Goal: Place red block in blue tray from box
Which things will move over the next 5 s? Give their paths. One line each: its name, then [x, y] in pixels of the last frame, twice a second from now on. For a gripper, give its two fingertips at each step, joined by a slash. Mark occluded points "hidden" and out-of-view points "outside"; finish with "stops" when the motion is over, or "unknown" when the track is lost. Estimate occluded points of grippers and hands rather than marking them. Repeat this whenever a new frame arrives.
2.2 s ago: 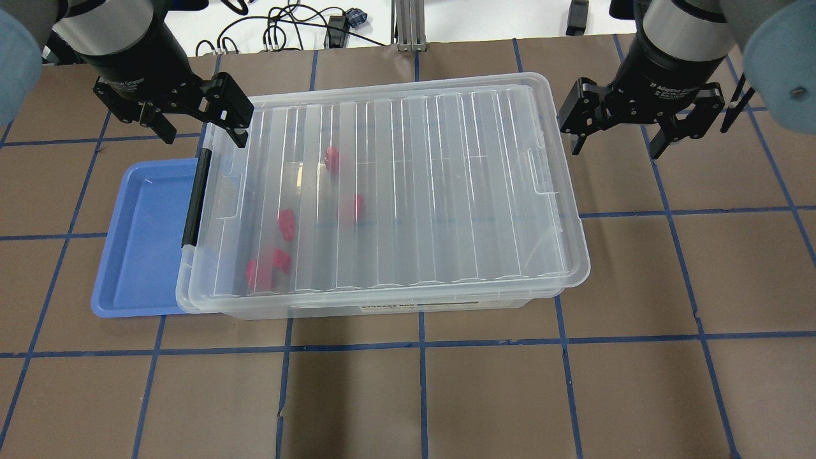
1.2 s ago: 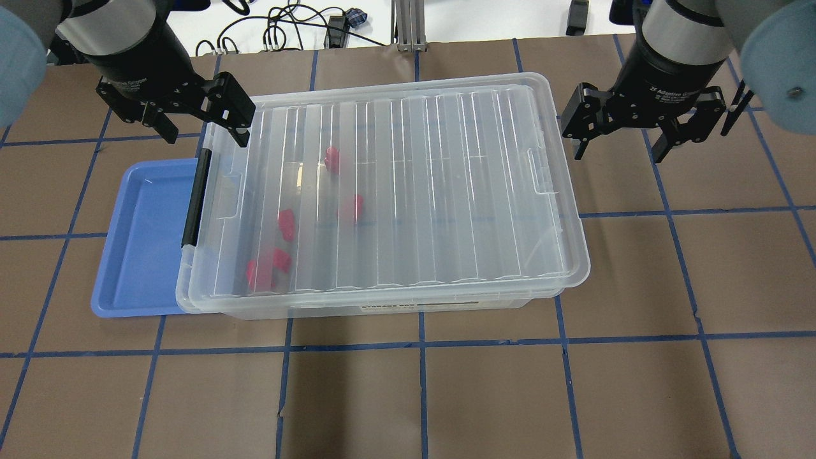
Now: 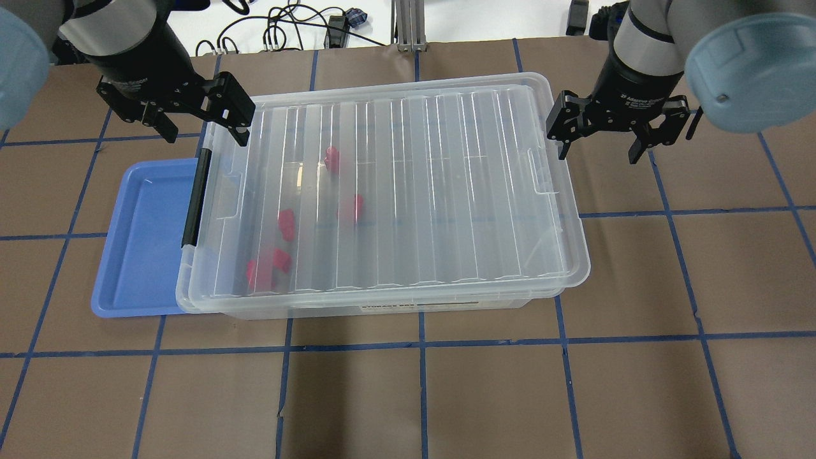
clear plastic box lid: [386, 189] [386, 189] [386, 189] [386, 189] [400, 188] [432, 186] [465, 184] [488, 183] [506, 183] [522, 182] [523, 182]
robot's left gripper: [178, 138]/[243, 140] [181, 139]/[245, 141] [181, 139]/[246, 141] [176, 137]/[241, 139] [175, 136]/[241, 139] [173, 134]/[240, 137] [171, 130]/[238, 133] [177, 140]/[242, 143] [209, 160]/[268, 161] [230, 174]/[285, 172] [241, 190]/[294, 188]
robot's right gripper: [563, 155]/[627, 159] [554, 148]/[614, 152] [551, 157]/[608, 159] [550, 164]/[605, 166] [556, 164]/[611, 167] [583, 160]/[638, 163] [629, 159]/[685, 157] [669, 160]/[725, 156] [683, 161]/[740, 155] [692, 161]/[748, 156] [700, 152]/[760, 146]

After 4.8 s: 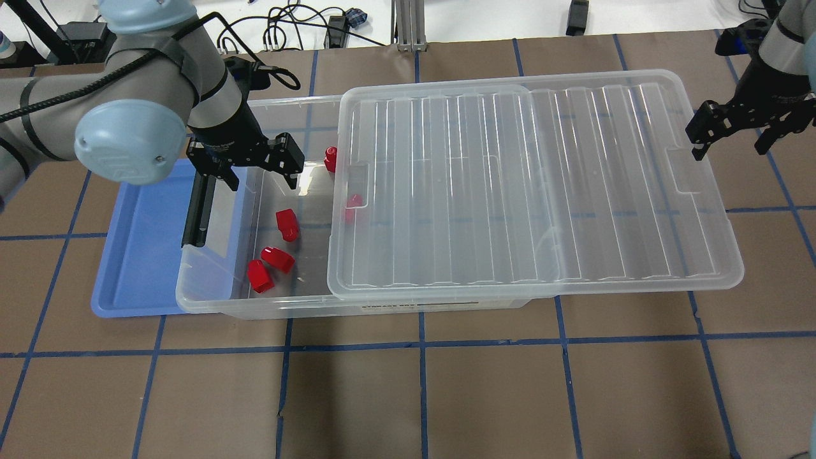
red block: [287, 224] [287, 224] [287, 224] [287, 224] [287, 224] [285, 212] [281, 192] [233, 147] [149, 159] [149, 196] [157, 213]
robot's left gripper: [240, 186]/[292, 184] [244, 194]/[294, 192] [255, 202]/[303, 200] [267, 220]/[311, 218] [272, 227]/[315, 225] [284, 224]/[304, 223] [278, 195]/[295, 194] [229, 148]/[248, 146] [142, 162]/[160, 161] [140, 197]/[154, 197] [149, 211]/[164, 212]
robot's right gripper: [697, 155]/[756, 150] [702, 145]/[765, 141] [707, 136]/[775, 136] [702, 135]/[769, 134] [703, 134]/[770, 133] [705, 125]/[773, 125] [704, 124]/[772, 124] [703, 125]/[771, 125] [703, 127]/[770, 127] stops

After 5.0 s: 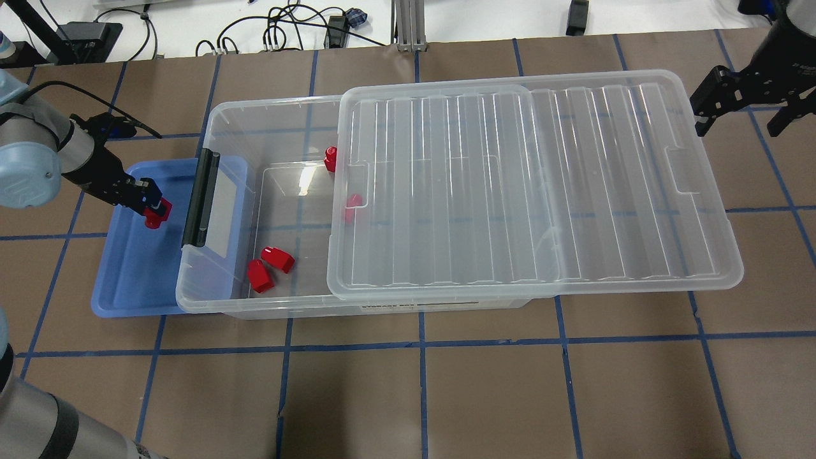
clear plastic box lid: [523, 182] [523, 182] [523, 182] [523, 182] [522, 182] [513, 182] [505, 182] [482, 183] [437, 184] [406, 186] [391, 186]
robot's left gripper: [150, 211]/[164, 212] [131, 194]/[172, 195] [132, 157]/[184, 158] [174, 146]/[234, 151] [193, 136]/[255, 146] [193, 134]/[254, 143] [187, 130]/[250, 139] [187, 134]/[249, 144] [187, 135]/[249, 145] [187, 137]/[249, 146] [182, 140]/[245, 150]
robot's right gripper: [700, 131]/[767, 132] [709, 132]/[775, 133] [730, 141]/[796, 141] [723, 154]/[787, 155] [719, 166]/[782, 167] [713, 175]/[775, 176] [704, 173]/[766, 174] [672, 171]/[732, 172] [619, 171]/[679, 173] [587, 173]/[645, 174] [578, 173]/[636, 174]

